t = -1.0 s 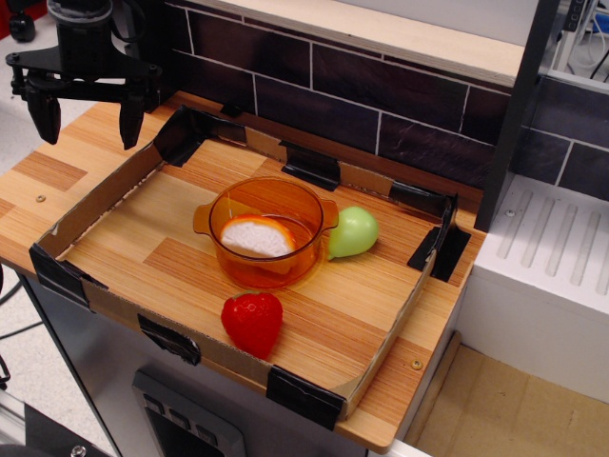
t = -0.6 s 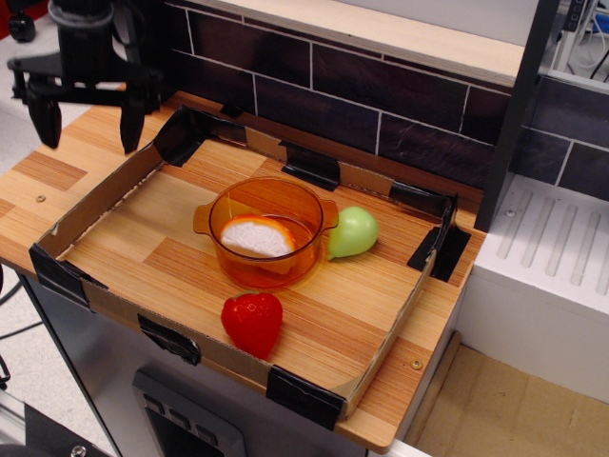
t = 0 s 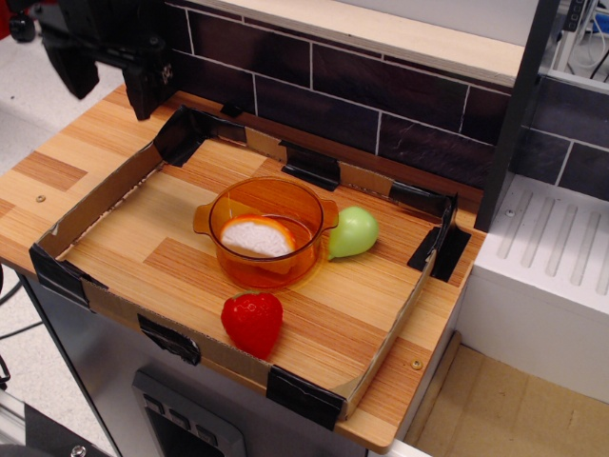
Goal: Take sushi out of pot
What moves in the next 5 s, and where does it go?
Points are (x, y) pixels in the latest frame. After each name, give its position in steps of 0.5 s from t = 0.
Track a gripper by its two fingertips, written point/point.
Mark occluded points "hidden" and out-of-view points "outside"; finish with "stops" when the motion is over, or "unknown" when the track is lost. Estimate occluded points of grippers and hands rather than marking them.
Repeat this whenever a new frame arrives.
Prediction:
white and orange sushi: (258, 239) (258, 239) (258, 239) (258, 239) (258, 239) (257, 240) (260, 220) (261, 182) (219, 117) (166, 129) (153, 171)
black robot gripper: (81, 98)/(144, 119) (190, 107)/(208, 148) (240, 122)/(226, 175) (264, 168)/(239, 220) (279, 198)/(252, 248) (276, 212)/(251, 257) (270, 213)/(256, 241) (271, 174)/(260, 200) (229, 109)/(222, 133) (176, 122)/(166, 146) (164, 164)/(152, 189)

